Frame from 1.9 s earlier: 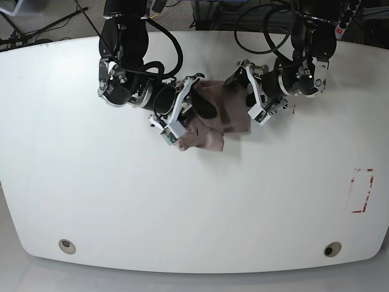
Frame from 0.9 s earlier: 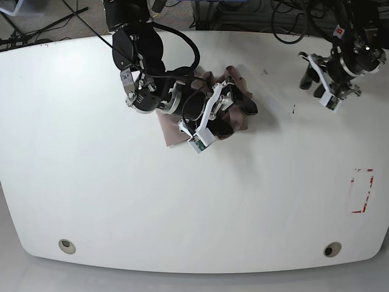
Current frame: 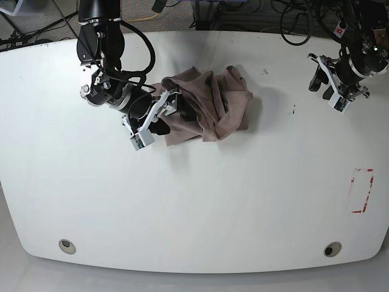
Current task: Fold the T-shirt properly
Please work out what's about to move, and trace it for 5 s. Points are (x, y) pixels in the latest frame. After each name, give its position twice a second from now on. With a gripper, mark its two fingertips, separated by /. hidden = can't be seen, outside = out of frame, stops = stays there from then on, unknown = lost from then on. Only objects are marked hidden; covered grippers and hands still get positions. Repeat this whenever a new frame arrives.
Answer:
mauve T-shirt: (205, 106) (204, 106) (207, 102) (210, 102) (211, 102) (212, 102) (212, 103) (210, 104) (214, 113) (228, 118) (237, 119)
robot's left gripper: (323, 102)/(311, 95) (322, 102)/(311, 95) (327, 100)/(315, 93) (323, 101)/(312, 94) (311, 101)/(300, 93) (283, 96)/(273, 86) (222, 82)/(213, 71) (235, 82)/(227, 71) (260, 124)/(252, 114) (293, 159)/(285, 147) (299, 151)/(289, 140)
robot's right gripper: (190, 122)/(168, 130) (230, 87)/(209, 100) (256, 90)/(236, 110) (238, 100)/(217, 115) (253, 142)/(247, 146) (206, 153)/(189, 162) (177, 145)/(169, 149) (168, 137)/(162, 141) (164, 121)/(158, 125) (178, 104)/(172, 109) (217, 85)/(212, 92)

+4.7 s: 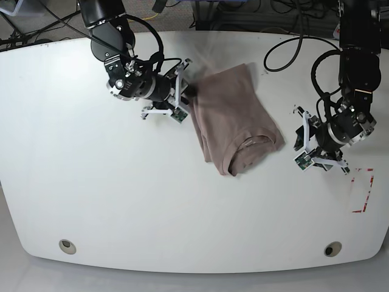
mauve T-shirt: (235, 119) (238, 120) (241, 121) (247, 123) (301, 122) (345, 117) (360, 113) (376, 108) stops
robot's left gripper: (303, 163)/(294, 151) (293, 146)/(281, 135) (251, 145)/(224, 134) (246, 130)/(220, 125) (311, 129)/(287, 125) (381, 119)/(360, 113) outside/(376, 117) (334, 139)/(313, 128) (305, 108)/(280, 103) (301, 39)/(276, 37) outside
robot's right gripper: (192, 97)/(186, 103) (215, 87)/(210, 94) (183, 110)/(177, 115) (168, 117)/(161, 122) (169, 116)/(162, 122) (169, 116)/(162, 121) (170, 121)/(163, 127) (149, 134)/(142, 139) (118, 111)/(110, 114) (115, 56)/(108, 58) (115, 1)/(108, 3)

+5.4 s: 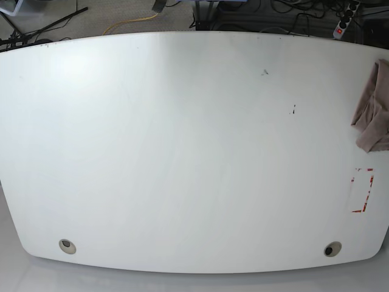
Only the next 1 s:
robot's left gripper: outside outside (283, 4)/(267, 4)
robot's right gripper: outside outside (149, 10)/(143, 11)

